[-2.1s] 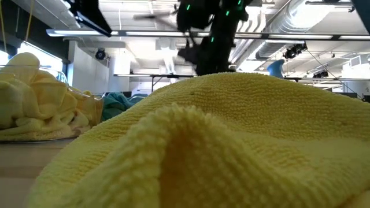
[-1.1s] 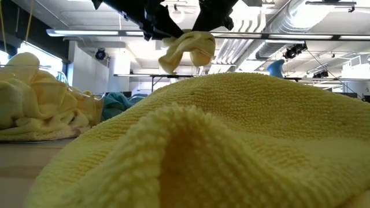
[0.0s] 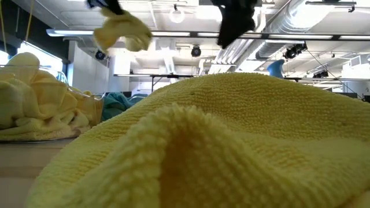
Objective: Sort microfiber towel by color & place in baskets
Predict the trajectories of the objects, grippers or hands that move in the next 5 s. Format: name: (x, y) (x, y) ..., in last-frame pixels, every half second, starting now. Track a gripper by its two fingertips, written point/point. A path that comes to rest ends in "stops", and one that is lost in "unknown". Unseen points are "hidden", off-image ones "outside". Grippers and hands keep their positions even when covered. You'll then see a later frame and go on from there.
yellow microfiber towel: (123, 31) (71, 65) (54, 90) (60, 98) (64, 94) (64, 94) (65, 97) (68, 99) stops
robot's left gripper: (124, 20)/(124, 20) (64, 51)/(64, 51) (65, 106)/(66, 106) (60, 103)/(67, 103) (69, 75)/(75, 74) (59, 61)/(69, 60) (35, 108)/(46, 109) (48, 77)/(59, 78) (64, 51)/(71, 49) (57, 38)/(58, 32) (51, 27)/(50, 19)
robot's right gripper: (219, 46)/(223, 49) (227, 51)/(232, 53) (223, 50)/(229, 52) (221, 49)/(227, 51) (221, 49)/(227, 51) (221, 47)/(227, 49) (222, 47)/(226, 49) (222, 47)/(226, 49) (235, 43)/(240, 46) (295, 32)/(305, 36) outside

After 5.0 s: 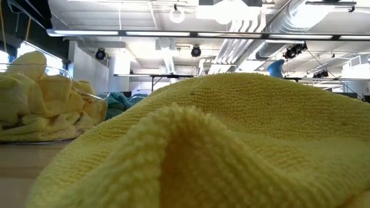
teal microfiber towel: hidden hidden hidden hidden (223, 28) (200, 30) (170, 32) (140, 35) (107, 70) (103, 98) (103, 102)
robot's left gripper: (51, 27)/(50, 19) (50, 23)/(49, 14) (54, 23)/(52, 14) (105, 11)/outside outside (195, 9)/outside (203, 9)/(206, 6) (148, 31)/(148, 30) (110, 65)/(110, 65) (91, 103)/(92, 103) (88, 101)/(94, 102)
robot's right gripper: outside outside outside (353, 73)/(354, 73) (239, 29)/(239, 29) outside outside/(201, 6) (209, 14)/(212, 23) (222, 40)/(229, 46) (223, 44)/(230, 49) (224, 46)/(232, 49)

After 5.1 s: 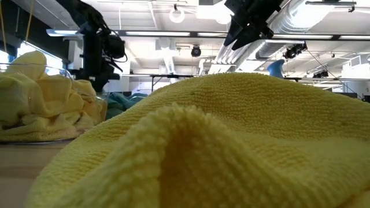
teal microfiber towel: (103, 102) (97, 95) (95, 92) (97, 96) (99, 100) (102, 103) (105, 105) stops
robot's left gripper: (88, 98)/(95, 99) (89, 83)/(98, 84) (90, 83)/(100, 83) (89, 83)/(103, 82) (89, 71)/(103, 69) (85, 96)/(99, 97) (92, 115)/(106, 117) (93, 102)/(107, 102) (95, 79)/(106, 78) (97, 102)/(100, 102) (88, 123)/(89, 123)

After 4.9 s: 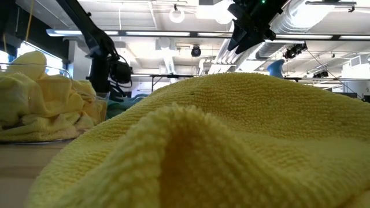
robot's left gripper: (89, 122)/(90, 122) (93, 111)/(94, 112) (95, 85)/(96, 85) (97, 84)/(99, 84) (97, 76)/(101, 78) (89, 89)/(88, 90) (98, 119)/(98, 119) (92, 112)/(92, 112) (93, 90)/(93, 90) (97, 58)/(100, 58) (40, 25)/(47, 23)
robot's right gripper: (229, 51)/(236, 54) (229, 51)/(236, 53) (229, 52)/(236, 54) (233, 55)/(239, 58) stops

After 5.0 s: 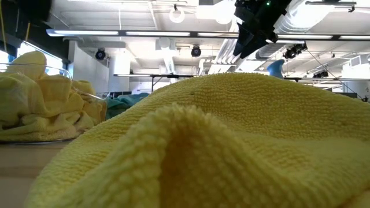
teal microfiber towel: hidden hidden hidden hidden (70, 58) (114, 50) (114, 80) (116, 97) (117, 100) (120, 100) (120, 100)
robot's left gripper: (40, 25)/(47, 23) outside outside outside (69, 22)/(69, 22) (119, 36)/(119, 36) (110, 67)/(110, 67) (99, 110)/(99, 110) (100, 119)/(102, 120) (103, 90)/(108, 90) (122, 83)/(126, 82)
robot's right gripper: (235, 56)/(241, 58) (235, 56)/(241, 58) (235, 56)/(241, 58) (235, 56)/(241, 58) (235, 56)/(241, 58) (234, 55)/(241, 58) (235, 54)/(244, 56) (237, 55)/(247, 58) (237, 55)/(247, 58) (239, 57)/(248, 59) (242, 61)/(250, 62)

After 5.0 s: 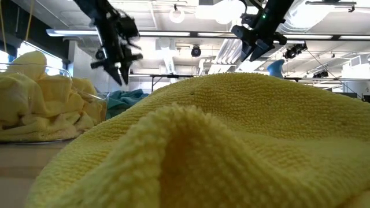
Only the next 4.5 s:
robot's left gripper: (122, 83)/(126, 82) (116, 120)/(120, 120) (118, 106)/(122, 106) (93, 83)/(97, 83) (88, 109)/(91, 110) (87, 120)/(90, 122) (92, 97)/(96, 98) (100, 76)/(103, 76) (114, 68)/(114, 66) (97, 26)/(95, 22)
robot's right gripper: (242, 61)/(250, 62) (241, 62)/(249, 62) (242, 62)/(249, 62) (240, 61)/(248, 62) (238, 60)/(245, 60) (237, 60)/(245, 61) (237, 60)/(245, 61) (235, 60)/(243, 62) (221, 44)/(227, 50) (195, 7)/(205, 19)

